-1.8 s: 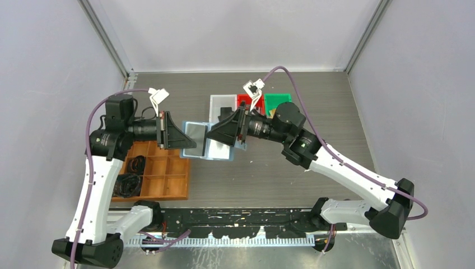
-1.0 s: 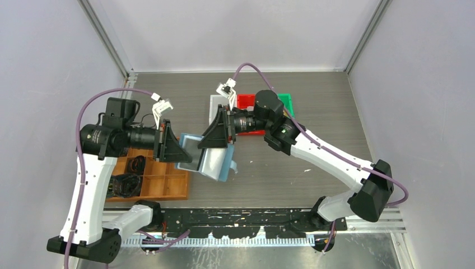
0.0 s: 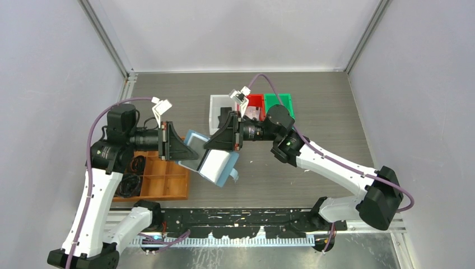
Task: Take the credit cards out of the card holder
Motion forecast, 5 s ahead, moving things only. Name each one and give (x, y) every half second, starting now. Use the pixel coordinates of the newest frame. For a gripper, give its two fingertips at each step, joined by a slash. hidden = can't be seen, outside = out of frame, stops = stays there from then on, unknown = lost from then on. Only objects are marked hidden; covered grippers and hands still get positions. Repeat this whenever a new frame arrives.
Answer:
blue card holder: (209, 158) (204, 147) (203, 146) (206, 142) (208, 142) (209, 141) (208, 140) (207, 140) (207, 139) (207, 139) (204, 136)
first black credit card: (197, 152) (194, 144) (195, 142) (199, 138) (201, 137) (203, 137) (204, 137) (205, 138) (207, 139) (207, 139) (222, 137)
robot's left gripper: (197, 155)/(197, 156) (193, 146)/(195, 146) (194, 143)/(196, 144) (198, 141)/(200, 141) (201, 139)/(202, 138) (201, 138)/(202, 138) (201, 138)/(201, 138) (199, 136)/(199, 136) (198, 135)/(198, 135) (198, 134)/(198, 134) (195, 131)/(195, 131)
robot's right gripper: (204, 146)/(204, 144) (224, 119)/(227, 114) (207, 149)/(210, 148) (203, 147)/(205, 147) (204, 145)/(205, 145) (205, 146)/(205, 146) (208, 143)/(209, 143) (210, 142)/(210, 142) (214, 142)/(214, 142) (209, 138)/(209, 138) (221, 143)/(221, 143)

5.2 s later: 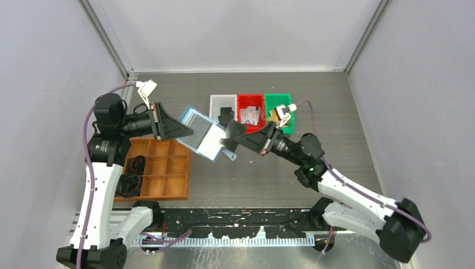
blue card holder: (203, 134) (197, 144) (195, 150) (196, 151) (197, 151) (197, 151) stops
first black credit card: (232, 136) (234, 118) (229, 112) (226, 115) stops
robot's left gripper: (192, 130)/(192, 131) (184, 143)/(186, 146) (184, 146)/(186, 148) (185, 146)/(186, 149) (185, 147)/(186, 149) (186, 147)/(187, 150) (187, 145)/(188, 147) stops
robot's right gripper: (235, 137)/(235, 137) (235, 108)/(235, 108) (228, 114)/(228, 114) (225, 111)/(227, 111) (224, 105)/(233, 105) (218, 112)/(225, 107) (208, 149)/(210, 145) (200, 150)/(200, 149) (202, 152)/(203, 152) stops

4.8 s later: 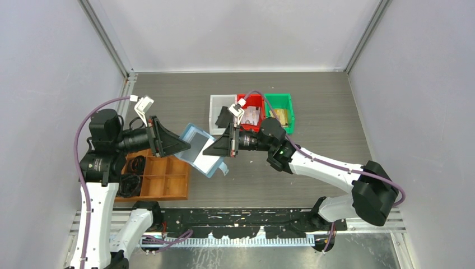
robot's left gripper: (188, 142)/(190, 145) (187, 143)/(189, 145) (187, 142)/(188, 143) (189, 142)/(190, 142) (189, 142)/(190, 143) (189, 142)/(190, 143) (187, 140)/(188, 141) (186, 141)/(188, 142) (182, 139)/(184, 141) (186, 141)/(187, 142) (177, 136)/(179, 138)

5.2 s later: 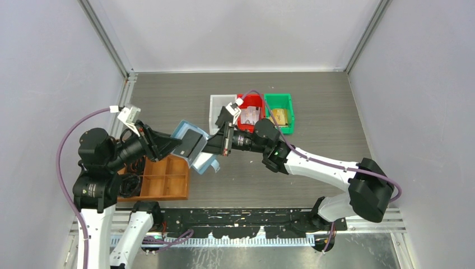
blue card holder: (194, 146) (194, 144) (195, 145) (193, 143) (195, 146) (199, 151) (200, 157) (199, 153) (196, 141) stops
second black credit card: (188, 143) (189, 141) (190, 142) (186, 140) (188, 143) (190, 147) (189, 155) (190, 152) (188, 141) (189, 138) (189, 138)
robot's left gripper: (177, 137)/(181, 139) (183, 140)/(187, 143) (187, 141)/(189, 142) (182, 139)/(184, 141) (187, 142)/(188, 144) (189, 146)/(190, 148) (191, 153)/(191, 154) (189, 150)/(190, 151) (185, 140)/(187, 141) (189, 138)/(190, 138) (190, 139)/(190, 138)
robot's right gripper: (197, 148)/(197, 147) (198, 147)/(198, 147) (199, 149)/(199, 149) (220, 154)/(221, 149) (210, 142)/(214, 135) (195, 146)/(195, 145) (196, 154)/(196, 153) (207, 140)/(211, 136) (204, 142)/(208, 140) (198, 151)/(200, 150) (195, 149)/(196, 149)

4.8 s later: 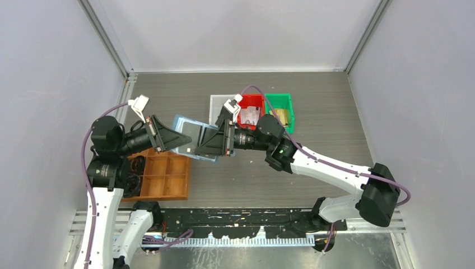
robot's right gripper: (195, 150)/(197, 149) (193, 149)/(193, 149) (193, 146)/(193, 146) (196, 146)/(196, 147) (200, 147)/(200, 147) (201, 142)/(201, 142) (198, 140)/(198, 140) (198, 139)/(198, 139) (204, 142)/(204, 142) (205, 140)/(205, 141) (200, 138)/(200, 138)

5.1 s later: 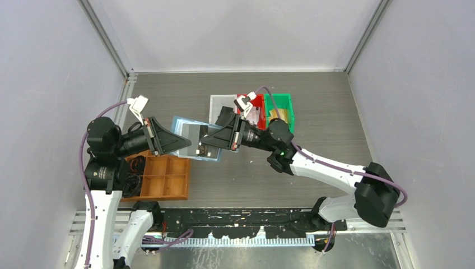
blue card holder: (196, 139) (197, 143) (195, 149) (195, 150) (196, 151) (196, 151) (194, 145) (192, 137) (193, 134) (194, 136) (200, 151)
second black credit card: (199, 140) (241, 114) (230, 106) (229, 109) (228, 112) (227, 115) stops
robot's left gripper: (189, 141)/(190, 142) (189, 143)/(189, 144) (187, 151)/(187, 153) (187, 152)/(188, 153) (186, 152)/(187, 154) (186, 153)/(187, 154) (186, 152)/(187, 154) (184, 140)/(185, 140) (184, 131)/(185, 132) (183, 133)/(187, 134) (177, 137)/(185, 148)
robot's right gripper: (202, 138)/(202, 138) (245, 115)/(245, 115) (231, 103)/(231, 103) (221, 111)/(221, 111) (226, 114)/(227, 115) (224, 111)/(230, 111) (229, 104)/(244, 103) (237, 139)/(241, 138) (208, 147)/(212, 144) (207, 140)/(207, 140) (222, 166)/(222, 166)

